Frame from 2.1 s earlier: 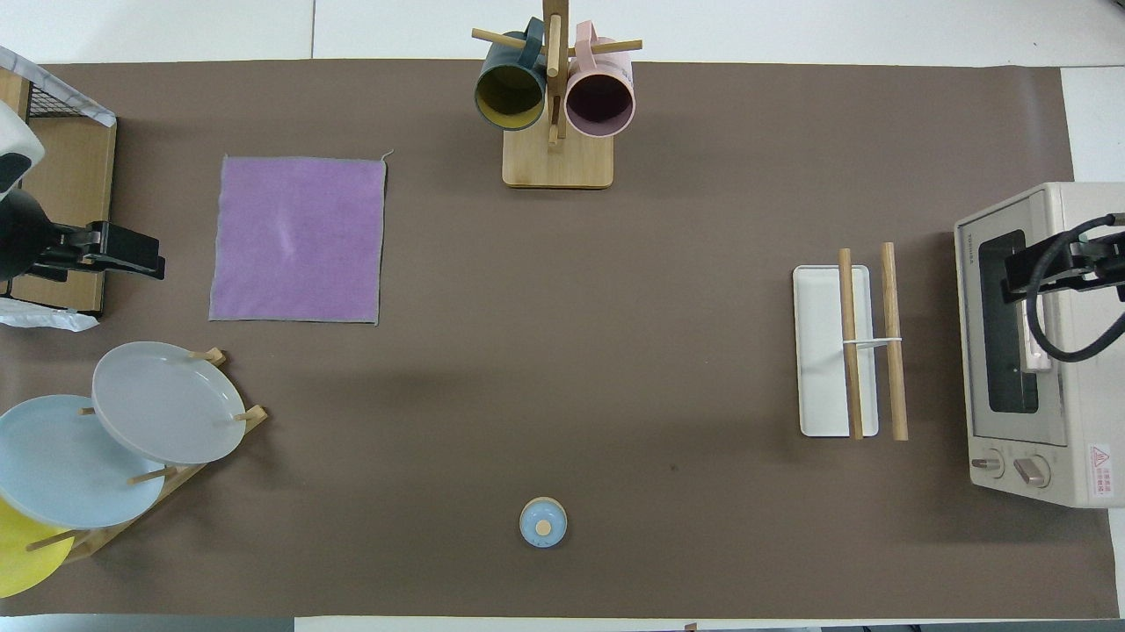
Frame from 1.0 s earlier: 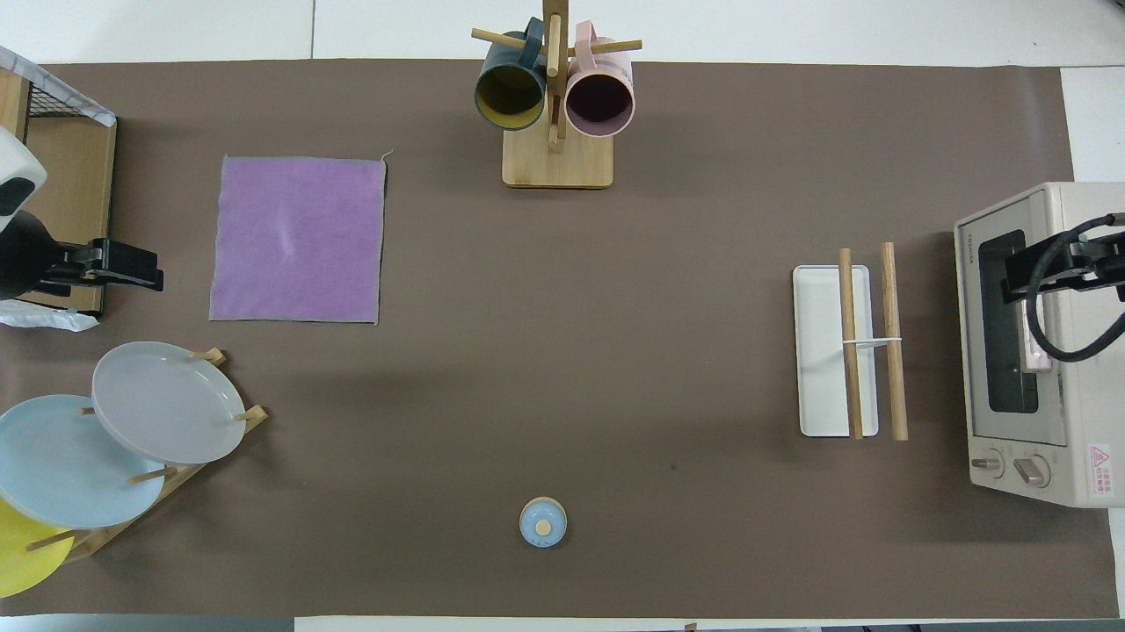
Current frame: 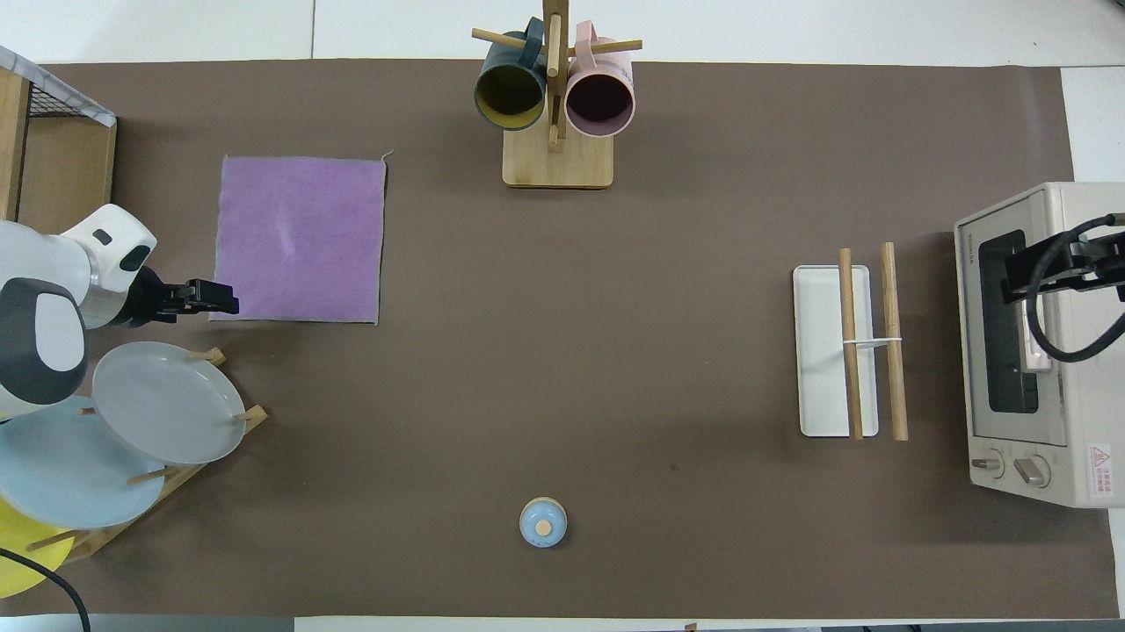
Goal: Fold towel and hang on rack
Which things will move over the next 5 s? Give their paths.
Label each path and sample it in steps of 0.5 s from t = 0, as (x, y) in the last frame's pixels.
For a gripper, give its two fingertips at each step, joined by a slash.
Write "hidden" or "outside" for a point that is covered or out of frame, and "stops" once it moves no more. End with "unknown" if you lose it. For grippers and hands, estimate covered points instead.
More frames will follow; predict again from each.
purple and grey towel: (299, 239) (299, 239) (299, 239) (299, 239) (299, 239) (299, 239) (299, 239) (299, 239) (300, 237) (317, 238) (349, 242)
robot's left gripper: (231, 304)/(172, 313) (246, 307)/(194, 315) (246, 305)/(201, 314) (236, 307)/(195, 315) (233, 305)/(197, 312) (234, 302)/(199, 309) (228, 299)/(214, 301) (226, 294)/(224, 294) (216, 280)/(214, 279) (278, 270)/(277, 269) (370, 301)/(363, 298)

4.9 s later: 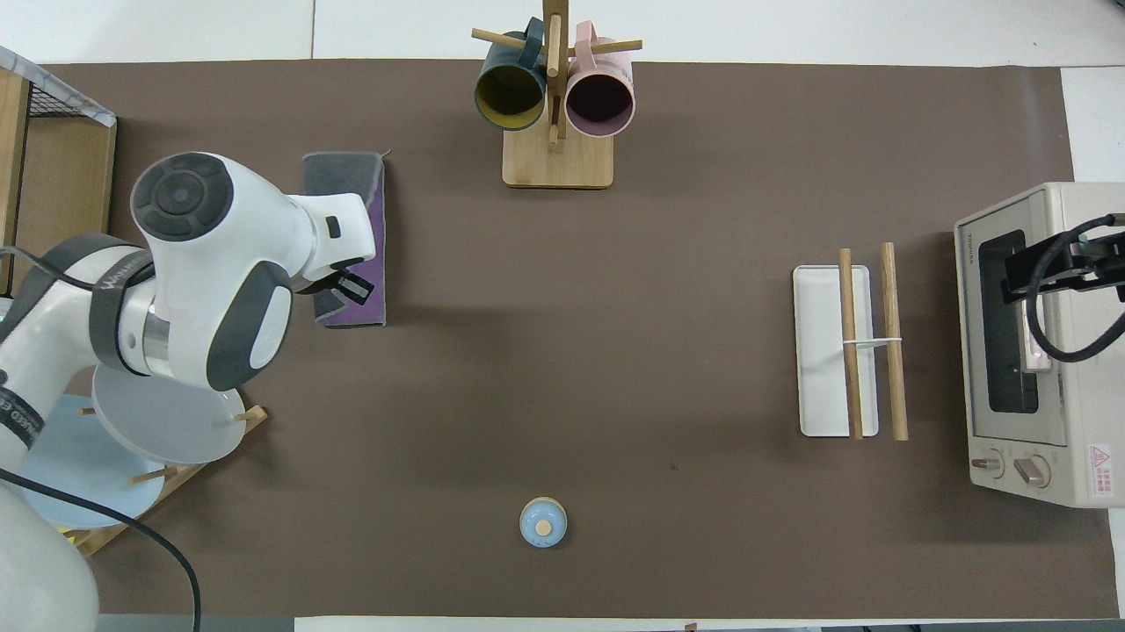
purple and grey towel: (346, 241) (359, 250) (360, 251) (360, 251) (360, 251) (360, 251) (359, 251) (356, 256) (345, 273) (396, 267) (464, 257)
robot's left gripper: (360, 291)/(359, 290) (376, 316)/(330, 293) (318, 281)/(260, 270) (339, 283)/(289, 276) (340, 285)/(302, 279) (343, 289)/(312, 284) (327, 288)/(325, 287) (320, 271)/(318, 271) (333, 245)/(332, 246) (378, 237)/(378, 240) (442, 217)/(443, 220)
robot's right gripper: (1118, 289)/(1010, 292) (1118, 289)/(1010, 292) (1118, 289)/(1010, 292) (1118, 289)/(1010, 292) (1118, 289)/(1010, 292) (1118, 289)/(1010, 292) (1118, 289)/(1010, 292) (1106, 294)/(999, 298) (1037, 313)/(942, 329) (876, 336)/(805, 306) (695, 347)/(658, 265)

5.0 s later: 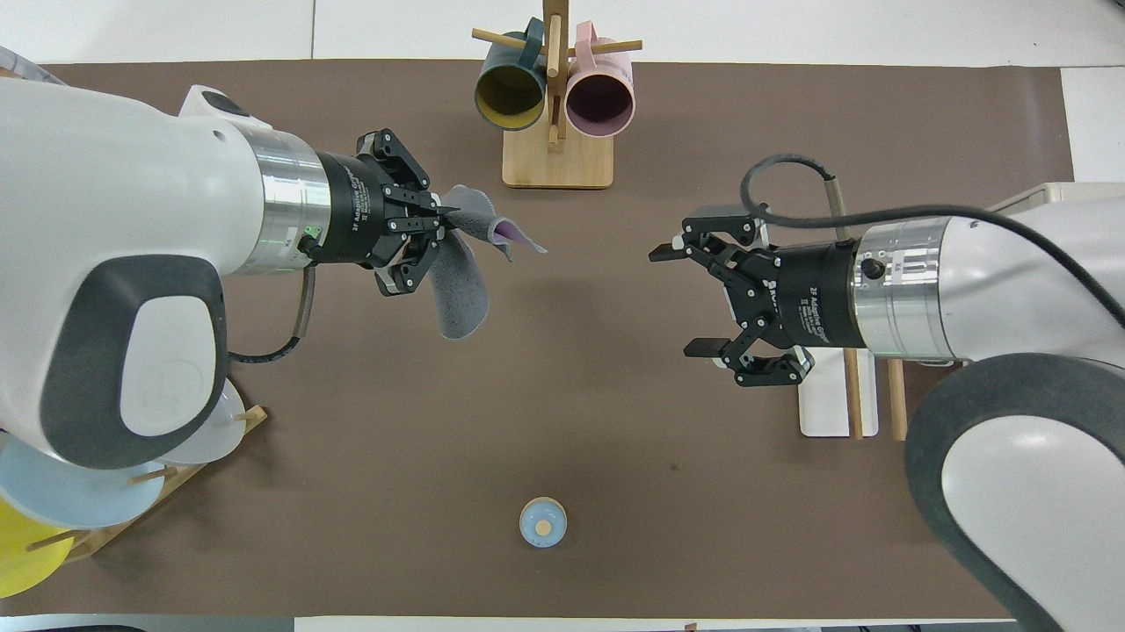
purple and grey towel: (469, 256) (522, 267) (522, 270) (524, 267) (524, 267) (524, 267) (524, 267) (520, 265) (519, 270) (530, 291) (644, 298)
robot's left gripper: (447, 215)/(448, 218) (504, 229)/(505, 231) (513, 236)/(514, 239) (512, 236)/(513, 239) (512, 238)/(513, 241) (512, 239)/(513, 241) (512, 239)/(513, 242) (512, 239)/(513, 242) (511, 240)/(512, 242) (493, 209)/(517, 279) (398, 198)/(404, 288)
robot's right gripper: (688, 345)/(656, 259) (582, 330)/(579, 234) (566, 304)/(571, 211) (551, 305)/(556, 213) (571, 279)/(580, 187) (568, 259)/(581, 167) (533, 252)/(544, 161) (516, 223)/(518, 193) (518, 215)/(518, 213) (520, 251)/(520, 249) (622, 282)/(621, 281)

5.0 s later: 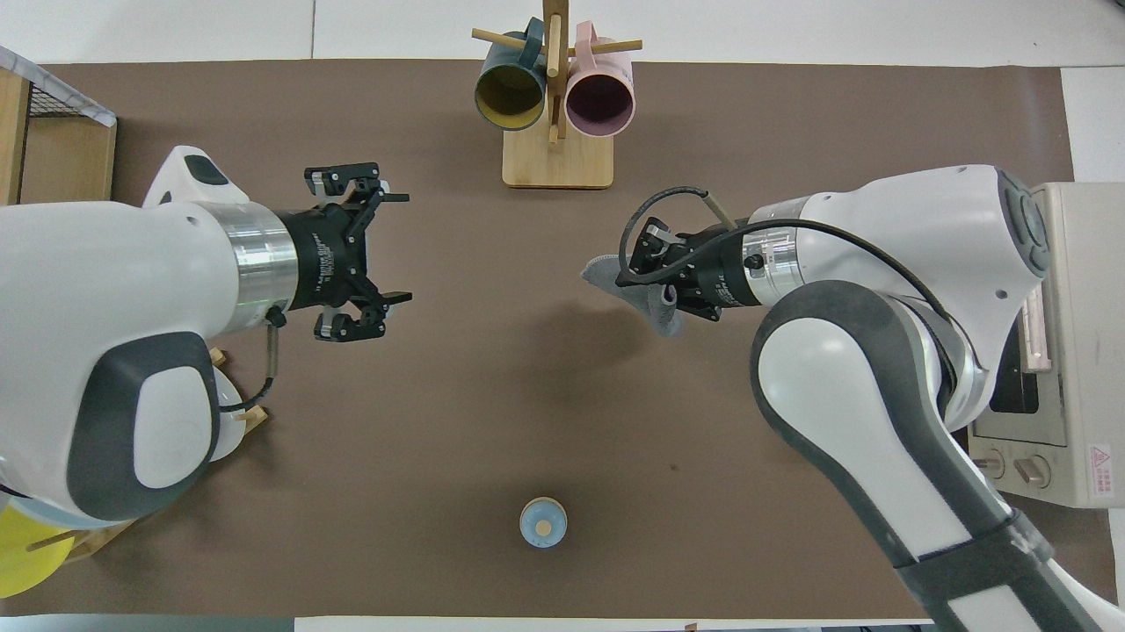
purple and grey towel: (640, 295) (724, 354) (810, 350) (851, 358) (877, 353) (879, 353) (868, 358) stops
robot's left gripper: (408, 200)/(415, 290) (279, 198)/(254, 276) (211, 232)/(144, 280) (160, 255)/(63, 272) (166, 279)/(71, 287) (165, 263)/(71, 274) (159, 271)/(64, 282) stops
robot's right gripper: (619, 280)/(618, 279) (718, 329)/(716, 328) (820, 347)/(818, 347) (891, 348)/(890, 348) (925, 338)/(923, 338) (932, 338)/(926, 338) (985, 321)/(922, 329) (1045, 303)/(961, 322) (1075, 291)/(976, 305) (1063, 300)/(963, 312) (1082, 302)/(978, 306)

